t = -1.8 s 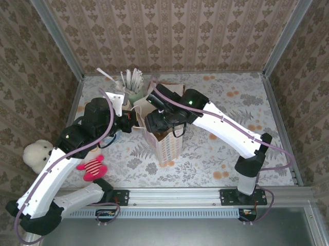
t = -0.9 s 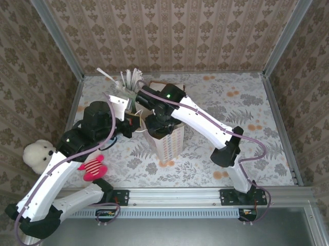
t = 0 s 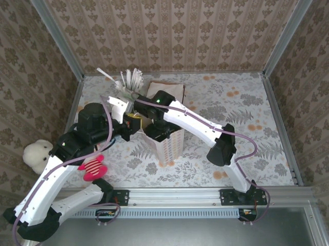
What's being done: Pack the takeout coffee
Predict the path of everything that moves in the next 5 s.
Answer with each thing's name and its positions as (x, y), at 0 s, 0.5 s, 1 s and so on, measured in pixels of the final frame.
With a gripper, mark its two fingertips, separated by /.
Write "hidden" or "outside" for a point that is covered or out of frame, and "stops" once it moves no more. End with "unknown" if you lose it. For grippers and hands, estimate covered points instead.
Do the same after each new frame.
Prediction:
robot's left gripper: (141, 118)/(142, 119) (114, 107)/(134, 116) (104, 104)/(123, 102) (129, 91)/(140, 94) (138, 99)/(147, 104) (142, 105)/(145, 106) stops
robot's right gripper: (157, 140)/(172, 132) (159, 143)/(173, 135) (161, 145)/(173, 134) (163, 144)/(174, 132) (161, 143)/(173, 132) (160, 143)/(172, 132) (162, 144)/(173, 133) (162, 145)/(173, 134) (162, 145)/(173, 135) (164, 147)/(175, 137) (166, 147)/(177, 137)

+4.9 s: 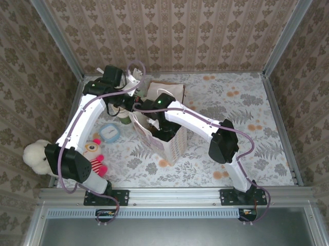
robot's right gripper: (165, 148)/(177, 137) (161, 145)/(173, 134) (161, 144)/(172, 133) (164, 147)/(175, 136) (164, 148)/(175, 137) (164, 148)/(176, 137) (160, 143)/(172, 133) (159, 142)/(171, 133) (162, 144)/(175, 135) (164, 145)/(176, 135) (166, 146)/(178, 136)

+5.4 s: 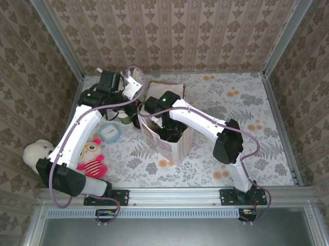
printed paper bag: (166, 132) (166, 131) (164, 129) (163, 127) (165, 126) (168, 125) (168, 125) (169, 127) (168, 129) stops
robot's left gripper: (142, 106)/(142, 106) (142, 104)/(142, 104) (141, 101)/(141, 101) (141, 102)/(141, 102) (144, 103)/(144, 103) (145, 104)/(145, 104) (144, 105)/(144, 105) (143, 105)/(148, 110) (145, 108)/(145, 108) stops
robot's right gripper: (167, 146)/(179, 136) (165, 144)/(178, 135) (159, 139)/(172, 130) (161, 138)/(174, 129) (160, 132)/(173, 123) (162, 125)/(176, 117) (164, 129)/(178, 120) (166, 131)/(180, 122) (169, 136)/(182, 126) (174, 144)/(186, 134) (175, 146)/(187, 136)

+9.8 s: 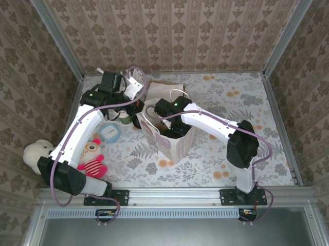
robot's right gripper: (171, 146)/(184, 138) (171, 146)/(184, 138) (171, 147)/(183, 139) (171, 147)/(183, 139) (171, 147)/(183, 139) (171, 148)/(183, 140) (171, 148)/(184, 140) (172, 149)/(185, 141) (172, 153)/(184, 145) stops

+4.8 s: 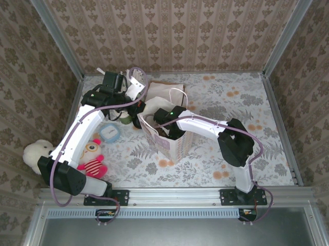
robot's left gripper: (145, 107)/(145, 107) (145, 107)/(145, 107) (145, 107)/(145, 107) (146, 107)/(146, 107) (146, 107)/(146, 107) (146, 107)/(146, 107) (146, 107)/(146, 107) (146, 107)/(146, 107) (146, 104)/(146, 104) (147, 100)/(148, 100) (144, 100)/(150, 101)
robot's right gripper: (171, 151)/(183, 143) (171, 151)/(183, 143) (170, 151)/(185, 141) (167, 145)/(184, 135) (163, 139)/(179, 129) (162, 136)/(178, 126) (161, 132)/(176, 121) (154, 123)/(168, 108) (155, 120)/(168, 102) (164, 122)/(178, 108) (191, 115)/(209, 122)

